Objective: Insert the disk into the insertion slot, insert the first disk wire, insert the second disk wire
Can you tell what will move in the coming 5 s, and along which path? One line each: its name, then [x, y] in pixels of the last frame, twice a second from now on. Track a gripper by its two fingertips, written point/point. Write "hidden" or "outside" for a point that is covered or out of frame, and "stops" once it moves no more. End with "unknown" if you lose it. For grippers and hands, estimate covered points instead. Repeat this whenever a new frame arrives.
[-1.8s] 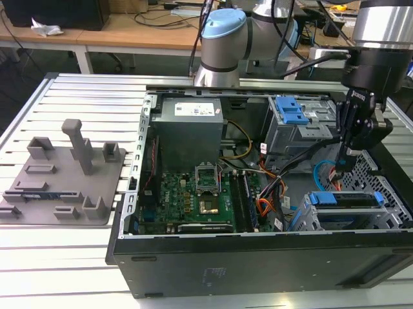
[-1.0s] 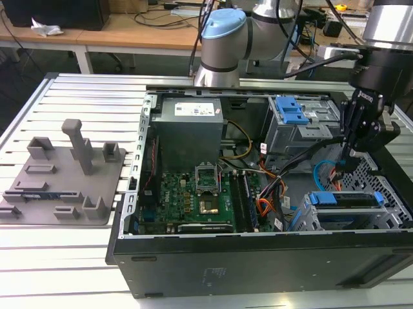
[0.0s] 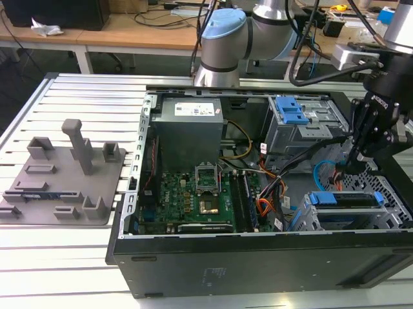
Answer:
red and orange power cable: [338, 179] [339, 179] [340, 179] [342, 178] [343, 178] [343, 178] [343, 178] [343, 179] [345, 180] stops
gripper: [350, 165]/[352, 167] [354, 168]/[356, 171] [356, 170]/[358, 173] [359, 174]/[360, 177] [357, 172]/[359, 175] [357, 173]/[359, 176] [357, 173]/[359, 176] [358, 173]/[359, 176] [362, 181]/[364, 184] stops

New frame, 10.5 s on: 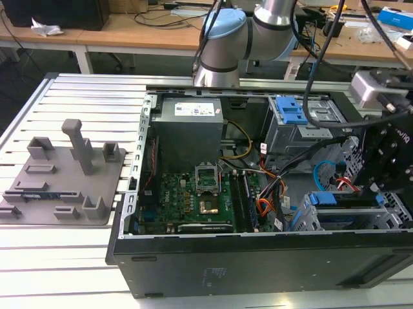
gripper: [359, 187]/[362, 192] [365, 167]/[377, 187] [365, 160]/[382, 186] [365, 160]/[382, 187] [365, 160]/[382, 187] [366, 161]/[382, 187] [361, 154]/[377, 177] [362, 159]/[381, 180] [363, 153]/[382, 172] [349, 147]/[366, 164] [342, 149]/[355, 162]

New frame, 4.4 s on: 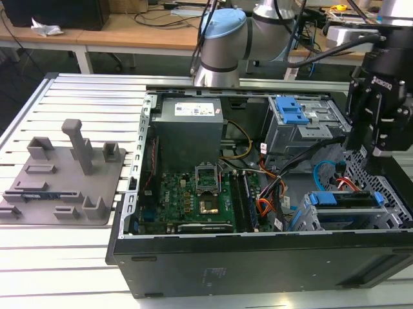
gripper: [351, 148]/[368, 166] [343, 146]/[358, 161] [339, 153]/[349, 163] [336, 155]/[345, 165] [338, 158]/[348, 168] [338, 160]/[348, 169] [338, 162]/[345, 169] [337, 162]/[344, 169] [336, 162]/[343, 169] [337, 165]/[339, 166] [337, 164]/[339, 166]

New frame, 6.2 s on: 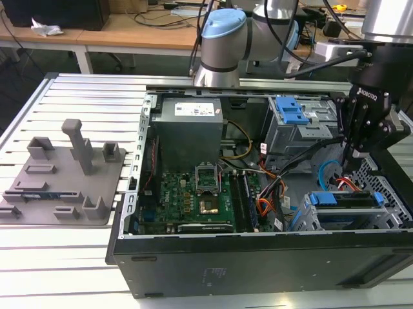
gripper: [346, 164]/[348, 167] [345, 165]/[347, 167] [346, 167]/[348, 170] [350, 176]/[352, 178] [346, 174]/[348, 177] [347, 177]/[349, 180] [348, 178]/[350, 182] [349, 179]/[350, 182] [350, 180]/[351, 183] stops

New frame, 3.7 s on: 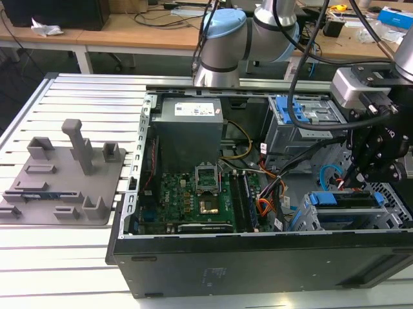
gripper: [349, 179]/[351, 182] [350, 181]/[352, 184] [351, 183]/[352, 186] [351, 183]/[352, 186] [351, 183]/[353, 187] [351, 184]/[353, 187] stops

